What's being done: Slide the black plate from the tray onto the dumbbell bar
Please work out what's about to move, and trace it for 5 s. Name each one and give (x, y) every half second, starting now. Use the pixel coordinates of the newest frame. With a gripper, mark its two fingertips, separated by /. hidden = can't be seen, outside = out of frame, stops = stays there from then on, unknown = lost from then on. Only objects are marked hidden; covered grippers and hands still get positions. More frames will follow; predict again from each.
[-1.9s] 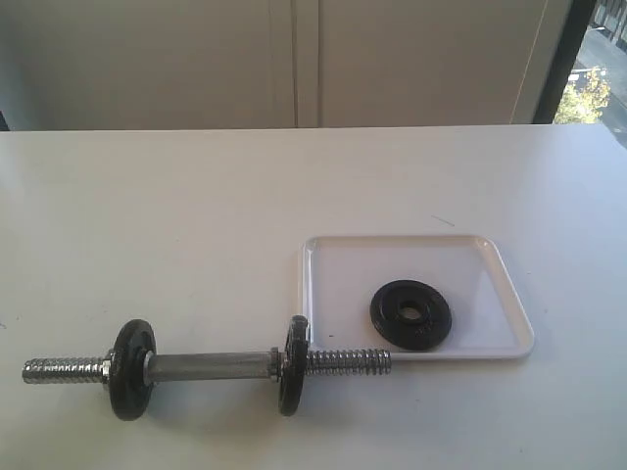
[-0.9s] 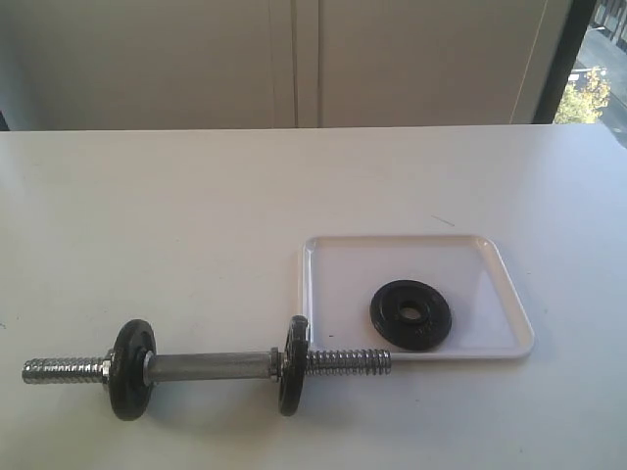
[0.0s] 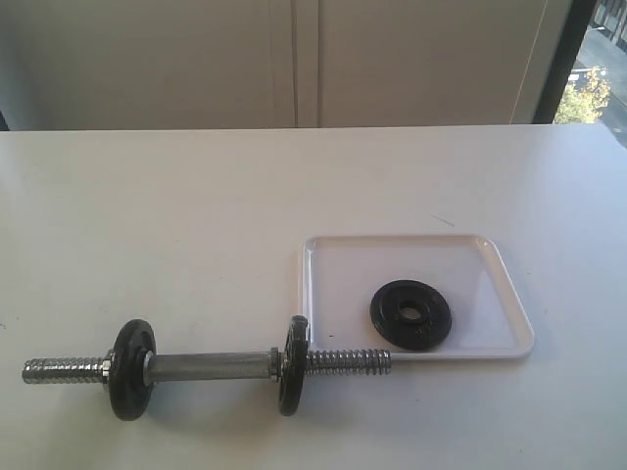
robot's left gripper: outside outside outside outside (188, 314)/(189, 317) (241, 336)/(240, 363) (247, 348)/(245, 407) (255, 354)/(257, 412) (257, 352)/(259, 409) (258, 352)/(260, 408) (259, 365)/(260, 398)

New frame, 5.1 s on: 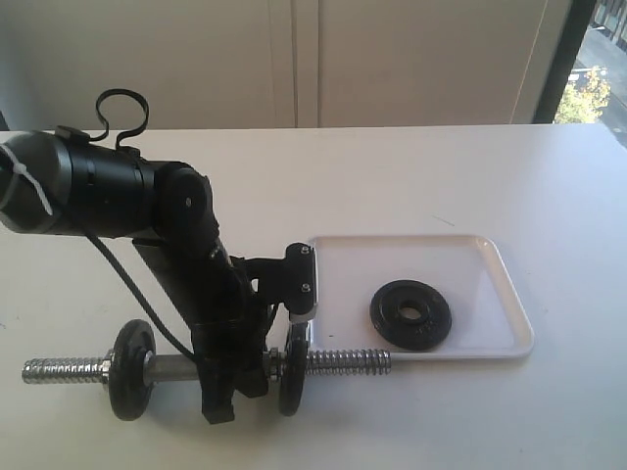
dumbbell bar with plates: (208, 366) (203, 366) (195, 361) (191, 358) (186, 353) (180, 349) stops
robot's left gripper: (259, 366)/(260, 398) (256, 359)/(259, 391) (245, 346)/(250, 378) (237, 336)/(244, 367) (230, 327)/(240, 356) stops
robot's right gripper: outside outside outside outside (577, 250)/(577, 250) (380, 283)/(423, 238) (376, 294)/(445, 247) (380, 325)/(446, 279) (382, 334)/(449, 295) (378, 336)/(445, 305) (379, 340)/(445, 311)

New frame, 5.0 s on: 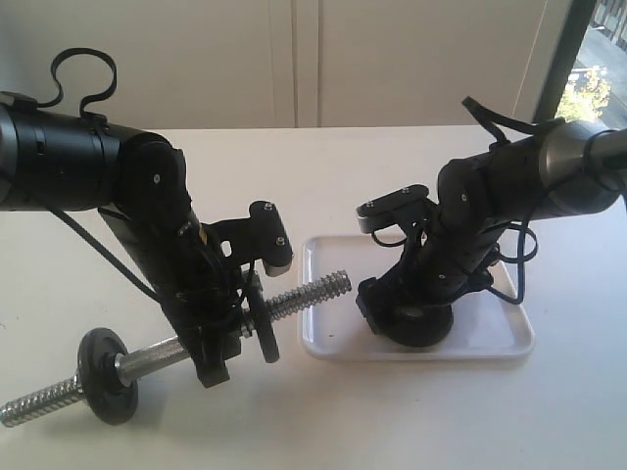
black weight plate: (412, 312) (421, 319) (444, 276) (398, 251) (369, 267) (350, 270) (349, 266) (347, 265) (339, 259) (330, 256) (321, 256)
robot's left gripper: (227, 325)/(236, 354) (227, 325)/(236, 354) (227, 325)/(236, 354) (227, 326)/(236, 355) (227, 326)/(237, 355) (228, 324)/(239, 352) (229, 322)/(240, 350) (229, 320)/(240, 348) (230, 314)/(241, 342) (229, 310)/(241, 338) (234, 299)/(248, 325)
robot's right gripper: (379, 340)/(445, 311) (383, 335)/(450, 305) (400, 285)/(471, 265) (368, 234)/(413, 253) (347, 241)/(384, 275) (321, 248)/(358, 280) (319, 244)/(356, 279) (318, 243)/(355, 279) (316, 233)/(350, 273) (296, 235)/(333, 274) (289, 221)/(325, 262)

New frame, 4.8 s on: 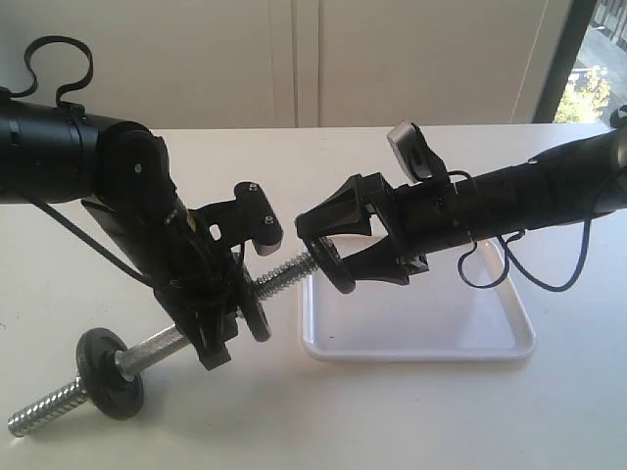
black weight plate: (326, 254) (313, 260) (301, 266) (290, 272) (285, 275) (289, 273) (281, 278) (277, 284) (268, 307) (290, 349) (301, 374)
dumbbell bar with plates: (176, 338) (183, 334) (190, 330) (194, 328) (194, 328) (194, 328) (193, 330) (191, 333) (180, 352) (194, 378) (202, 390)
robot's left gripper: (227, 310)/(239, 337) (241, 293)/(256, 318) (241, 295)/(255, 320) (241, 296)/(256, 321) (242, 294)/(256, 320) (241, 296)/(256, 321) (241, 296)/(255, 322) (239, 299)/(253, 325) (228, 319)/(240, 346) (243, 358)/(250, 388) (257, 380)/(261, 412)
robot's right gripper: (293, 229)/(330, 269) (288, 219)/(323, 261) (262, 241)/(303, 278) (259, 246)/(303, 285) (249, 255)/(296, 292) (263, 253)/(307, 290) (264, 247)/(310, 282) (324, 305)/(354, 309) (364, 296)/(368, 297) (410, 211)/(413, 211) (410, 206)/(413, 207)

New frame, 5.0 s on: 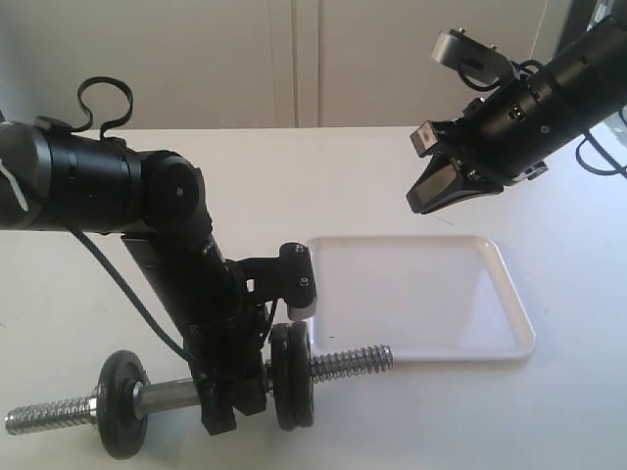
robot's left gripper: (257, 380)/(261, 412) (262, 387)/(267, 419) (259, 360)/(266, 420) (190, 305)/(201, 351) outside outside outside outside outside outside outside
robot's right gripper: (410, 206)/(413, 207) (410, 206)/(413, 207) (409, 205)/(412, 206) (409, 200)/(412, 200) (546, 99)/(547, 99) outside stops

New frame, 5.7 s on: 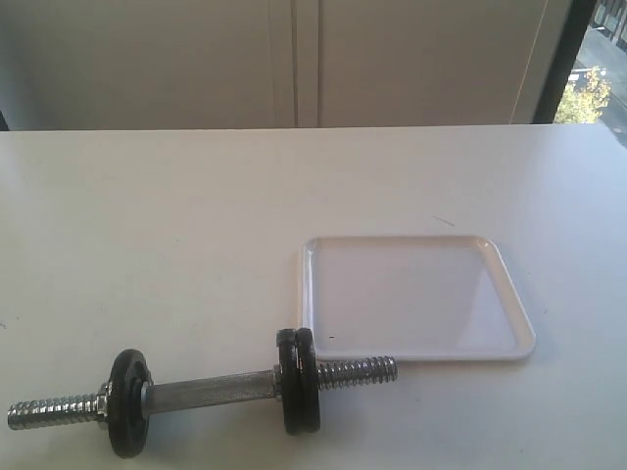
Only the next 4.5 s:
robot's right gripper: outside outside outside (602, 369)/(602, 369) outside outside outside outside outside outside

